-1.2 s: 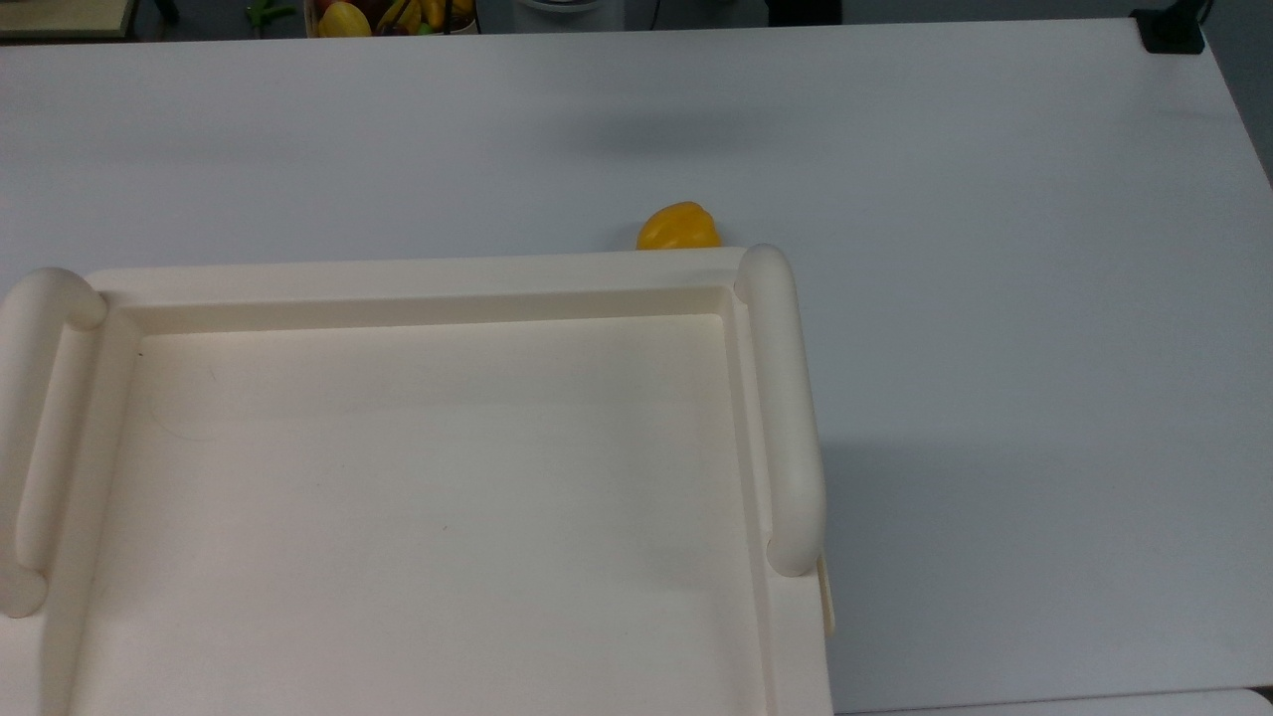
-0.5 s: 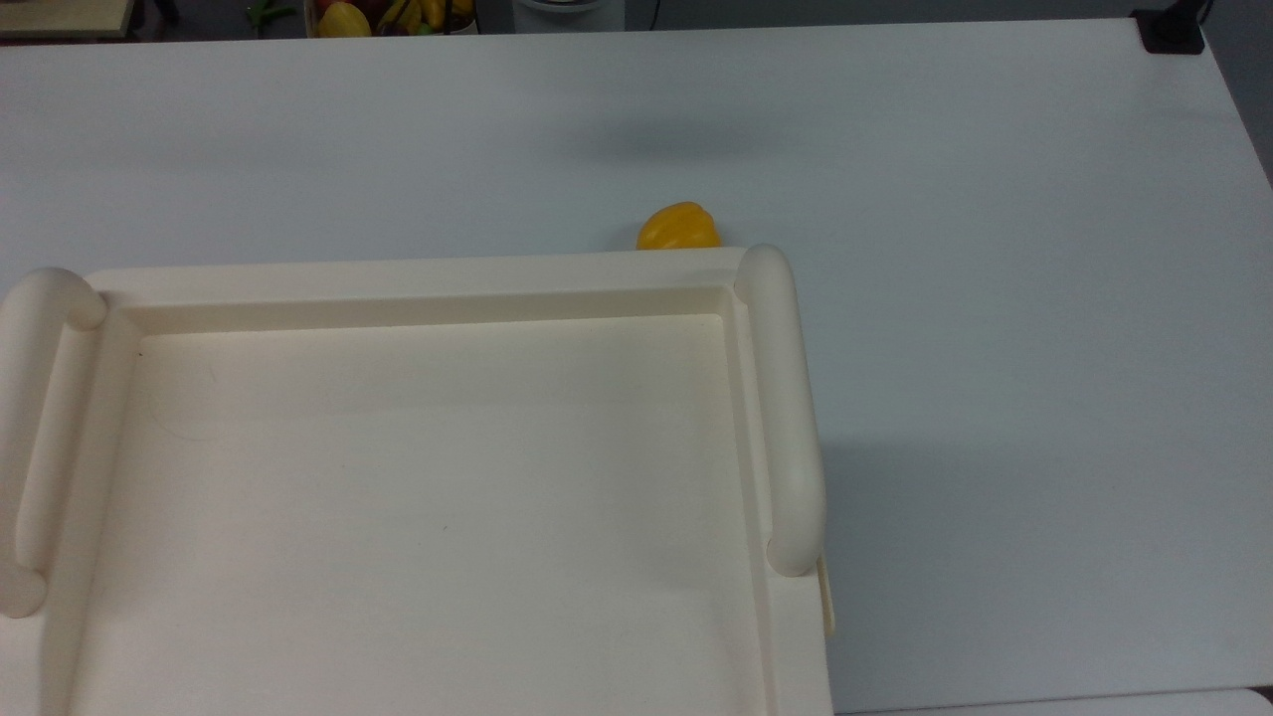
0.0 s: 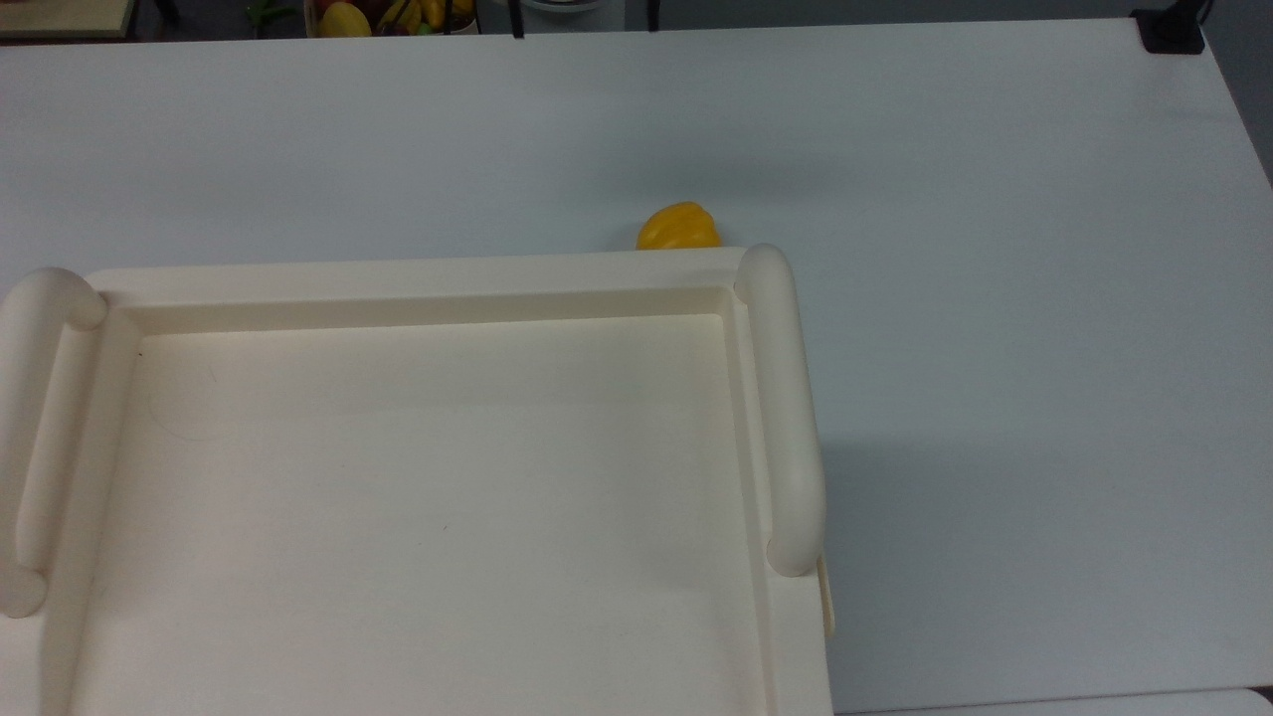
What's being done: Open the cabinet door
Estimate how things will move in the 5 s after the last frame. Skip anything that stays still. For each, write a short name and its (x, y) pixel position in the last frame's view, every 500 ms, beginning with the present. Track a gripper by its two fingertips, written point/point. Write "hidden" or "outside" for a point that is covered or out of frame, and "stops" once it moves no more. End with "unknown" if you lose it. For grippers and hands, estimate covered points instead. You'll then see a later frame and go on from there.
cream cabinet door: hidden hidden hidden hidden hidden hidden (469, 290) (451, 263) (399, 216) (340, 192) (310, 187)
gripper: (522, 73)/(632, 50) (600, 181)/(691, 156) (631, 264)/(710, 241) (648, 323)/(716, 304) (674, 336)/(701, 328) (680, 329)/(699, 323) (661, 281)/(679, 276) (618, 218)/(636, 214) (508, 122)/(520, 120) (314, 65)/(373, 65) outside

